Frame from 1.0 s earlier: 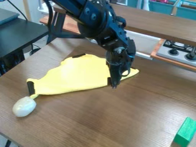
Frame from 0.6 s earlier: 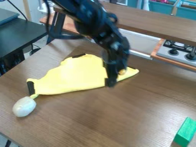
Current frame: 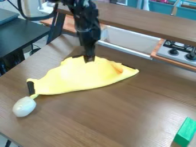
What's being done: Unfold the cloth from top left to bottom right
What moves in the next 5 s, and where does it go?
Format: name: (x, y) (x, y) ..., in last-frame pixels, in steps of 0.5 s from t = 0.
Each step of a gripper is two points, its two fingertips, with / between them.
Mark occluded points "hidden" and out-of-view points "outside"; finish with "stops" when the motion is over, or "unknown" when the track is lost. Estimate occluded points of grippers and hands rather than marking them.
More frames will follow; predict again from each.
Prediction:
black robot gripper: (92, 61)/(86, 62) (89, 55)/(83, 55) (87, 53)/(82, 53) (86, 54)/(81, 53) (84, 55)/(80, 54) (82, 55)/(78, 54) (81, 57)/(75, 56) (80, 58)/(75, 59) (81, 59)/(74, 60) stops

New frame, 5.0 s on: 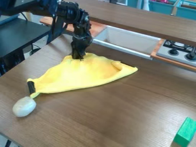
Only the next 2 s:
black robot gripper: (82, 60)/(75, 59) (82, 60)/(77, 56) (86, 55)/(80, 52) (91, 62)/(86, 58) (94, 66)/(89, 61)

